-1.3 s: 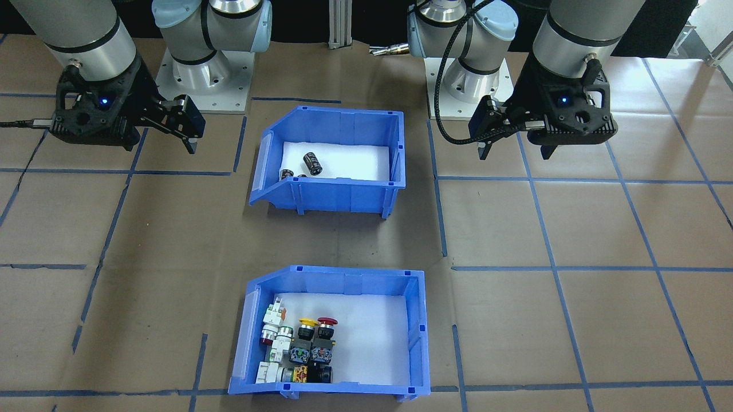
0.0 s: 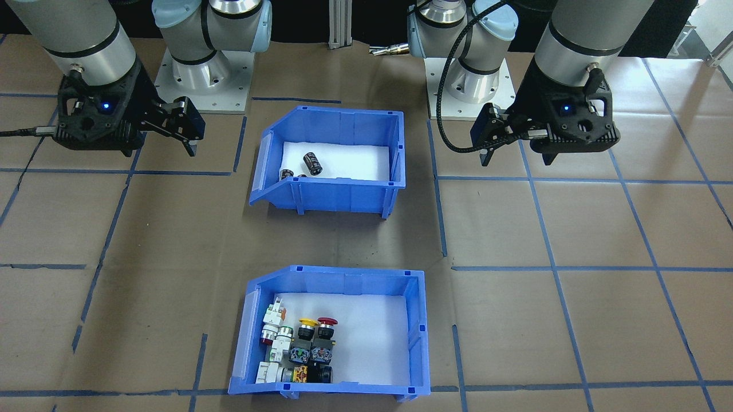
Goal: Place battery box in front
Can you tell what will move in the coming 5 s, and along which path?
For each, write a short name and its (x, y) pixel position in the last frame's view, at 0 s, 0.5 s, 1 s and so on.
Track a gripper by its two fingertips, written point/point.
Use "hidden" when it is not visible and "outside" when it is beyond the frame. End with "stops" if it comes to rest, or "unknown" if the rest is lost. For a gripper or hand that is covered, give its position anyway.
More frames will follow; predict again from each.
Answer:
blue bin with push buttons: (332, 331) (332, 331) (332, 331) (332, 331) (332, 331) (332, 331) (332, 331) (331, 331) (330, 331) (277, 325) (189, 316)
left gripper: (191, 157)/(127, 156) (221, 194)/(172, 196) (250, 231)/(218, 237) (279, 268)/(263, 278) (314, 276)/(304, 287) (349, 282)/(344, 292) (358, 285)/(354, 294) (353, 286)/(350, 294) (348, 287)/(345, 293) (281, 279)/(278, 285) (172, 265)/(168, 271)
right gripper: (483, 166)/(547, 165) (479, 163)/(537, 156) (474, 161)/(526, 148) (470, 158)/(515, 139) (434, 136)/(464, 122) (396, 113)/(409, 103) (378, 109)/(384, 102) (369, 115)/(374, 108) (361, 121)/(365, 114) (355, 125)/(358, 119) (350, 128)/(353, 122)

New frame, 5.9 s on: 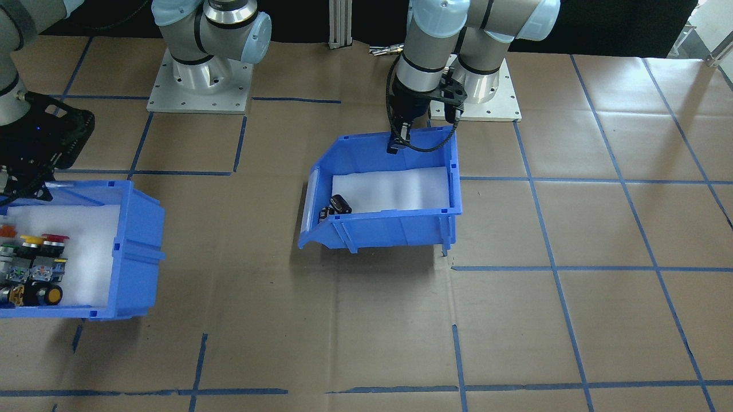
blue bin with black batteries: (384, 190) (395, 254) (387, 306) (339, 334) (322, 344) stops
blue bin with push buttons: (63, 247) (73, 227) (87, 207) (107, 187) (140, 177) (180, 172) (219, 168) (247, 169) (274, 173) (300, 177) (302, 178)
left gripper: (14, 197)/(7, 201) (42, 177)/(43, 182) (68, 158)/(74, 163) (89, 141)/(95, 146) (124, 132)/(129, 137) (168, 128)/(172, 132) (212, 123)/(215, 128) (247, 125)/(248, 129) (278, 130)/(277, 135) (304, 134)/(303, 139) (305, 135)/(303, 140)
right gripper: (392, 153)/(395, 148) (402, 211)/(409, 205) (396, 260)/(404, 255) (354, 293)/(362, 286) (361, 288)/(369, 280) (396, 261)/(405, 252) (431, 234)/(442, 224) (464, 203)/(493, 188) (482, 173)/(535, 159) (481, 154)/(544, 152) (478, 151)/(541, 150)

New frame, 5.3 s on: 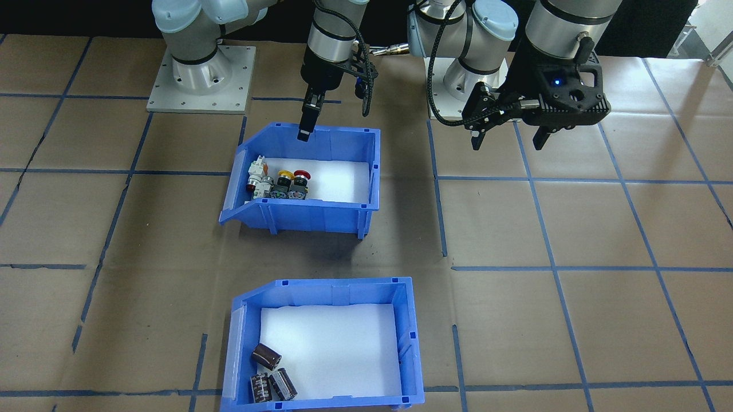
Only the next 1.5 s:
left gripper: (306, 135)/(304, 141) (290, 128)/(285, 137) (266, 124)/(248, 135) (226, 127)/(171, 137)

